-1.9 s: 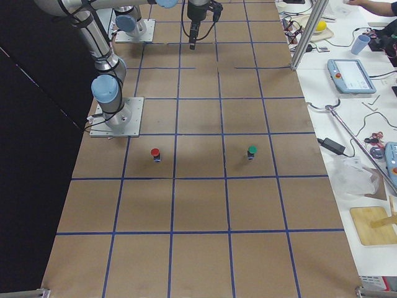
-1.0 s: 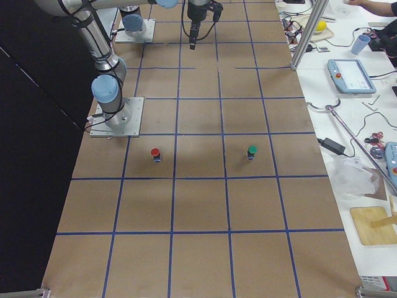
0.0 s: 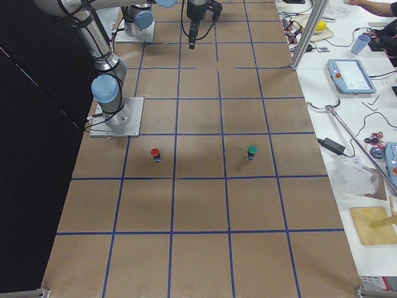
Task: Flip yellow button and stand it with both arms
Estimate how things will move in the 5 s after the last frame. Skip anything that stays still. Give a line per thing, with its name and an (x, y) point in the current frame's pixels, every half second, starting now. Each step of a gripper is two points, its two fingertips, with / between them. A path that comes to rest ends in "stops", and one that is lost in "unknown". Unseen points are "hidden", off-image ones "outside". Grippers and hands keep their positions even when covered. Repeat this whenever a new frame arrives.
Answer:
robot's left gripper: outside/(209, 5) (207, 4)/(208, 10) (205, 5)/(207, 11) (204, 7)/(206, 11) (204, 7)/(206, 11) (205, 7)/(206, 10) (207, 1)/(208, 4) outside outside outside outside
robot's right gripper: (195, 37)/(192, 49) (195, 37)/(192, 49) (195, 37)/(192, 49) (195, 37)/(192, 49) (194, 37)/(191, 49) (193, 33)/(190, 46) (194, 32)/(189, 45) (195, 27)/(188, 40) (202, 16)/(190, 29) (211, 8)/(196, 20) outside/(202, 6)

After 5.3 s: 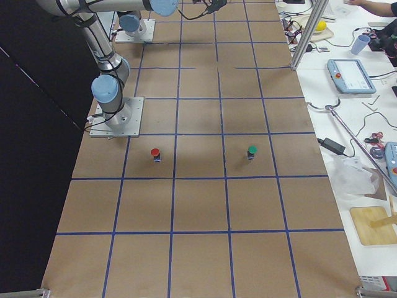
yellow push button: hidden hidden hidden hidden hidden hidden hidden hidden (207, 45) (202, 71) (196, 98)
robot's right gripper: outside/(201, 2) outside outside outside outside outside outside (215, 3)/(207, 8) (213, 39)/(206, 44) (202, 74)/(197, 81) (200, 96)/(200, 104)

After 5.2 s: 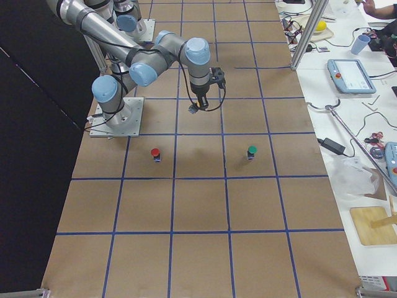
yellow push button: (194, 108) (196, 124) (201, 138) (207, 150) hidden hidden hidden hidden hidden (203, 150) (203, 150)
robot's right gripper: (200, 102)/(202, 109) (198, 116)/(204, 121) (199, 130)/(206, 134) (207, 145)/(215, 147) (205, 144)/(213, 144) (203, 144)/(211, 145) (197, 143)/(206, 144) (192, 140)/(209, 144) (193, 130)/(209, 140) (198, 112)/(205, 130) (207, 98)/(203, 115)

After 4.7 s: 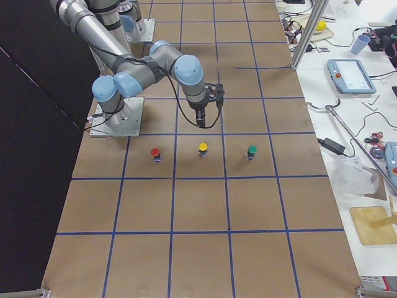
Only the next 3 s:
robot's right gripper: (202, 106)/(203, 125) (211, 87)/(204, 103) (213, 60)/(203, 72) (207, 42)/(198, 53) (202, 43)/(194, 54) stops

